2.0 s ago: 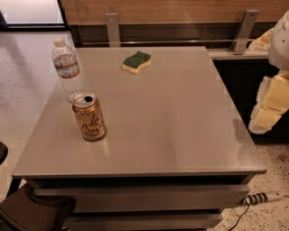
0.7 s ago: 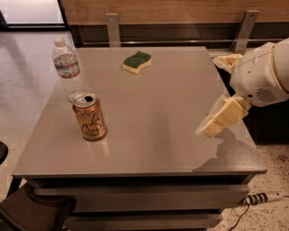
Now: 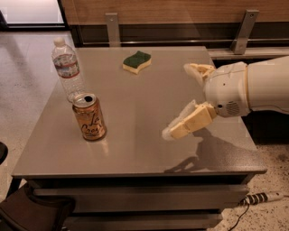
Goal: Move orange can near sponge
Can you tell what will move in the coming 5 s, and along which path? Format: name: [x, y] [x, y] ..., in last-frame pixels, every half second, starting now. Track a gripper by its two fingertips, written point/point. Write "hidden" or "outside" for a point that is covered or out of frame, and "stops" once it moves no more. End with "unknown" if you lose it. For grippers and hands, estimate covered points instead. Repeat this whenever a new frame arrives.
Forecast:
orange soda can: [89, 117] [89, 117] [89, 117] [89, 117] [89, 117] [89, 117] [89, 117] [89, 117] [82, 123] [79, 125] [78, 126]
robot gripper: [166, 135]/[186, 67] [153, 135]/[177, 70] [144, 136]/[168, 73] [126, 141]/[149, 80] [106, 144]/[131, 84] [92, 147]/[118, 88] [76, 151]/[105, 92] [69, 148]/[95, 94] [65, 134]/[81, 102] [65, 130]/[77, 104] [64, 131]/[76, 105]

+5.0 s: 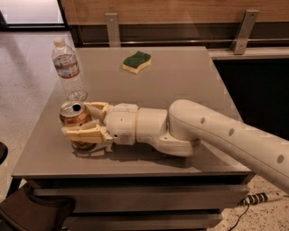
orange soda can: [78, 126] [84, 119] [97, 108] [123, 91] [142, 79] [154, 72] [163, 66] [166, 60] [162, 54] [156, 56] [149, 57]
robot gripper: [64, 131]/[76, 105] [71, 124]/[82, 99] [84, 111]/[95, 89] [112, 91]/[122, 75] [132, 77]/[143, 65] [143, 70]/[155, 59] [154, 64]/[165, 54] [156, 57]/[167, 48] [153, 52]/[163, 43] [146, 54]/[156, 45] [140, 56]/[149, 47]

